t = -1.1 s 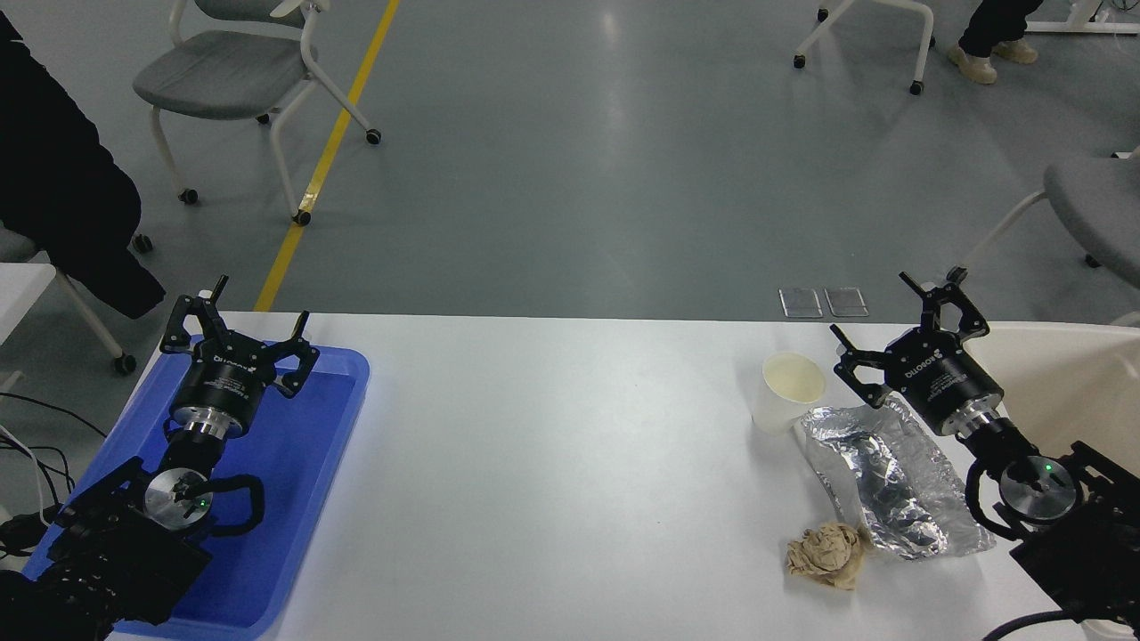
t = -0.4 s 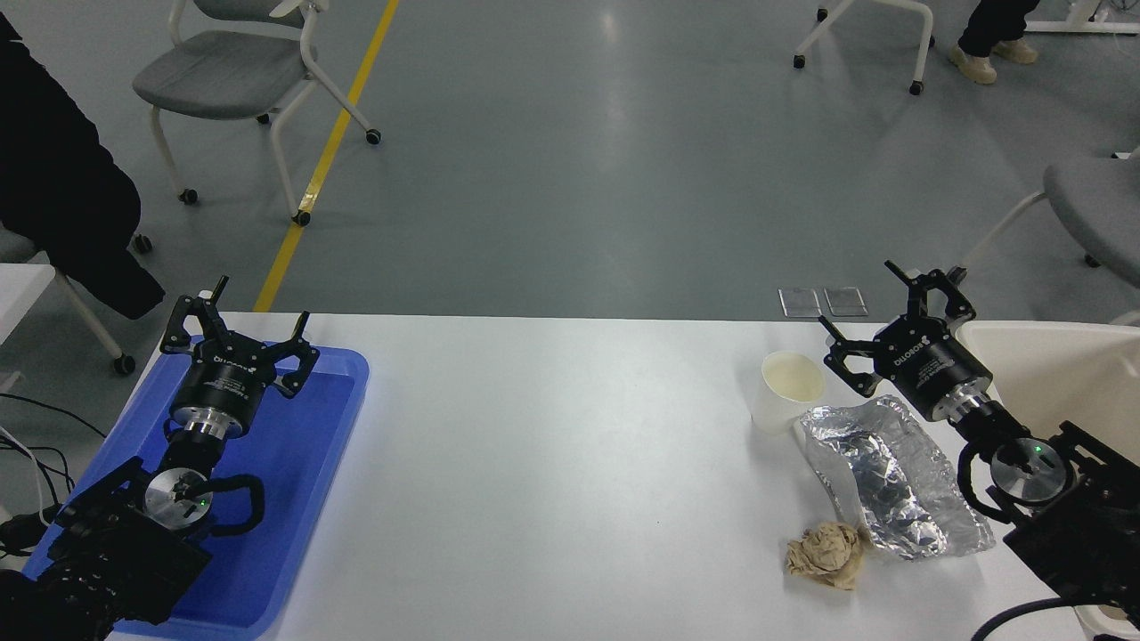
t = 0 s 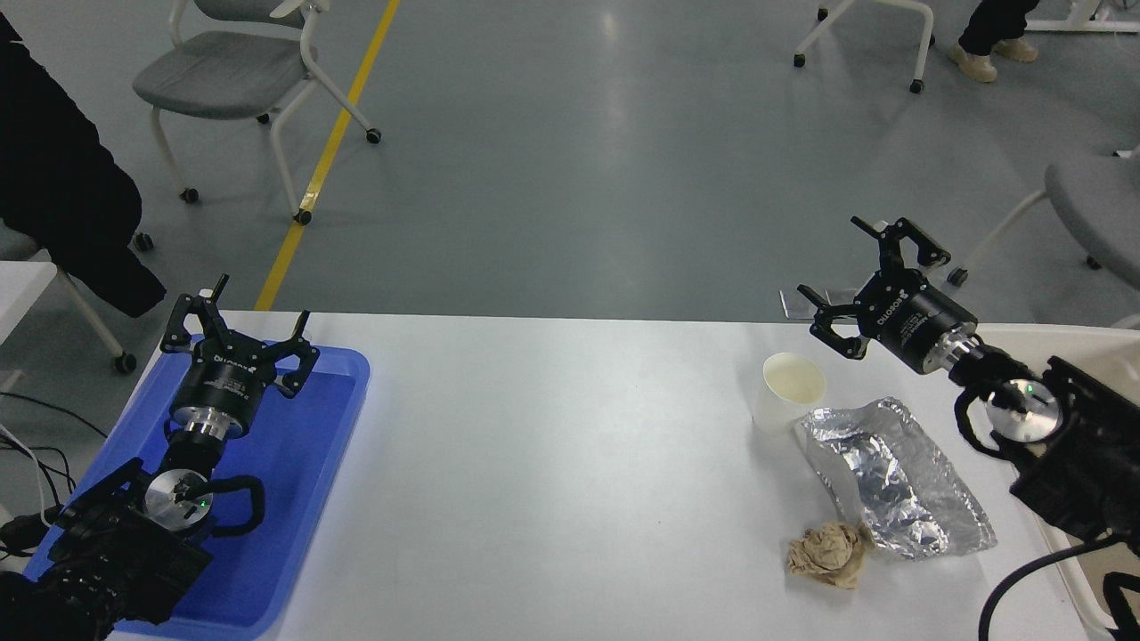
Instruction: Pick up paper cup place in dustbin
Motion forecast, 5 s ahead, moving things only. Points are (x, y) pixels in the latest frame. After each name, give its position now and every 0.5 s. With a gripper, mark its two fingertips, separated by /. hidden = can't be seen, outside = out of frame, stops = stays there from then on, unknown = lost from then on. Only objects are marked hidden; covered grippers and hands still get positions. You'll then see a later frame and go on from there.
white paper cup: (787, 394) (787, 394) (787, 394) (787, 394) (787, 394) (787, 394) (787, 394) (787, 394) (784, 394) (782, 380) (797, 316)
robot's right gripper: (835, 203)/(799, 272) (797, 228)/(819, 294) (851, 331)/(923, 354) (862, 360)/(957, 365) (845, 359)/(947, 361) (831, 325)/(919, 321) (797, 342)/(869, 335) (784, 368)/(851, 365) (815, 387)/(815, 387) (811, 379)/(811, 379) (821, 308)/(821, 308)

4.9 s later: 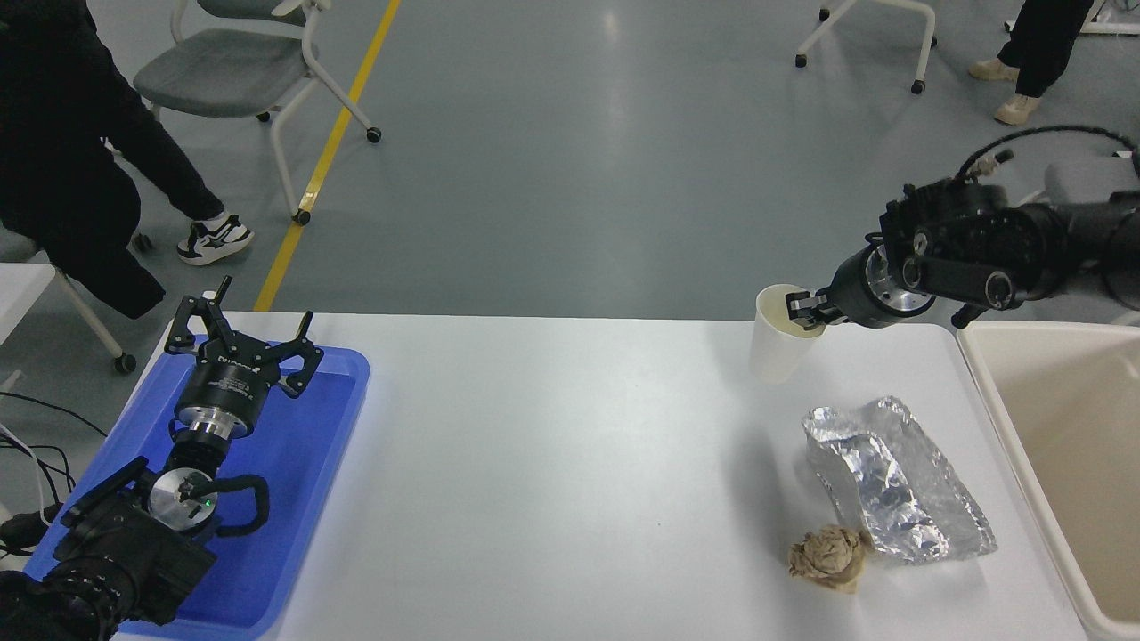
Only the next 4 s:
white paper cup: (784, 333) (852, 248) (970, 225) hidden hidden (1094, 452) (1053, 486) hidden hidden
robot's right gripper: (813, 324)/(813, 324) (885, 230)/(885, 230) (1037, 206)/(1037, 206) outside outside (1122, 445)/outside (1085, 426)/outside (1046, 294)/(1135, 311) (900, 294)/(989, 292)

